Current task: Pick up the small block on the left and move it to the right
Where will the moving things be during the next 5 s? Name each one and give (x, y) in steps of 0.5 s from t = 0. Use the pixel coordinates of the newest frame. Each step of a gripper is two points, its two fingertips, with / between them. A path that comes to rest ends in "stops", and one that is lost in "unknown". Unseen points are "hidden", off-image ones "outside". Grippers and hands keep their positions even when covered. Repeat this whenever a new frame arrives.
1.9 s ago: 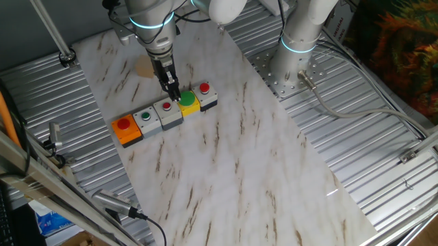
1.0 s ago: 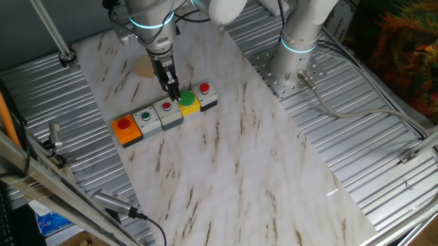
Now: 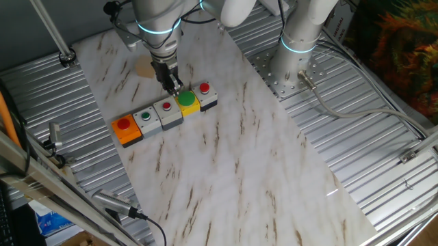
gripper: (173, 96)/(166, 87) (169, 92)/(169, 92) (169, 91)/(169, 91) (166, 86)/(166, 86) (150, 69)/(150, 69) (142, 61)/(142, 61) stops

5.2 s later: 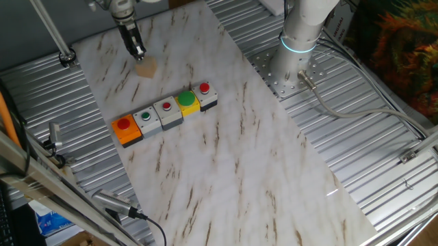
gripper: (141, 64)/(141, 64) (141, 64)/(141, 64) (138, 57)/(138, 57) (139, 58)/(138, 58) (140, 62)/(137, 58) (140, 66)/(136, 52) (139, 68)/(137, 50) (140, 70)/(137, 52) (141, 68)/(136, 52) (144, 66)/(134, 55) (149, 63)/(129, 57)

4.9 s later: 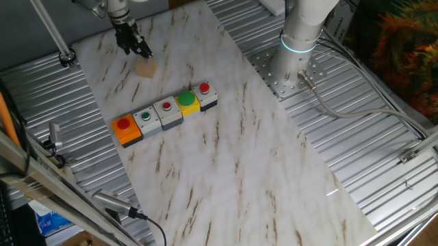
small wooden block: (146, 66) (146, 66) (146, 66) (146, 66) (146, 66) (146, 66) (145, 66) (143, 61) (142, 57) (142, 53) (145, 53)
gripper: (148, 63)/(129, 56) (154, 64)/(131, 61) (155, 66)/(132, 64) (155, 67)/(133, 64) (155, 70)/(137, 68) (153, 71)/(138, 68) (150, 69)/(137, 67) (148, 64)/(136, 61) (146, 61)/(134, 56) (144, 57)/(135, 50) (145, 58)/(138, 49)

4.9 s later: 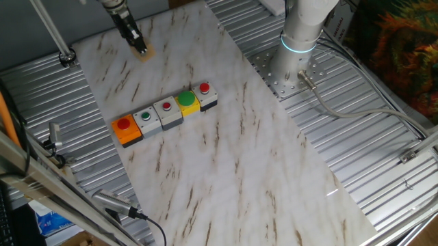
small wooden block: (142, 51) (156, 64) (168, 81) (175, 96) (172, 102) (172, 103) (172, 103) (172, 103) (176, 109) (185, 125) (193, 140)
gripper: (144, 56)/(136, 48) (152, 67)/(146, 57) (163, 83)/(158, 72) (172, 100)/(167, 87) (170, 108)/(165, 95) (170, 110)/(165, 96) (170, 109)/(165, 96) (172, 108)/(163, 96) (173, 111)/(164, 99) (184, 132)/(175, 118) (192, 144)/(184, 130)

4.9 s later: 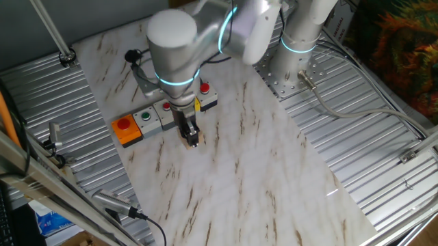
small wooden block: (192, 138) (197, 146) (201, 152) (203, 152) (204, 152) (204, 152) (205, 152) (205, 157) (206, 167) (208, 171) (209, 174)
gripper: (193, 145)/(184, 132) (198, 153)/(191, 139) (202, 157)/(195, 143) (203, 158)/(196, 143) (203, 158)/(195, 143) (203, 157)/(195, 144) (205, 156)/(195, 144) (205, 168)/(196, 155) (207, 177)/(200, 163) (208, 184)/(203, 169) (209, 185)/(203, 171)

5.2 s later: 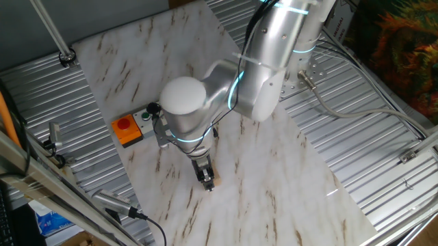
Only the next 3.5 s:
gripper: (209, 186)/(203, 171) (210, 186)/(203, 171) (211, 188)/(203, 167) (214, 186)/(204, 161) (211, 169)/(199, 145) (202, 148)/(190, 130) (195, 133)/(184, 118) (188, 135)/(182, 124)

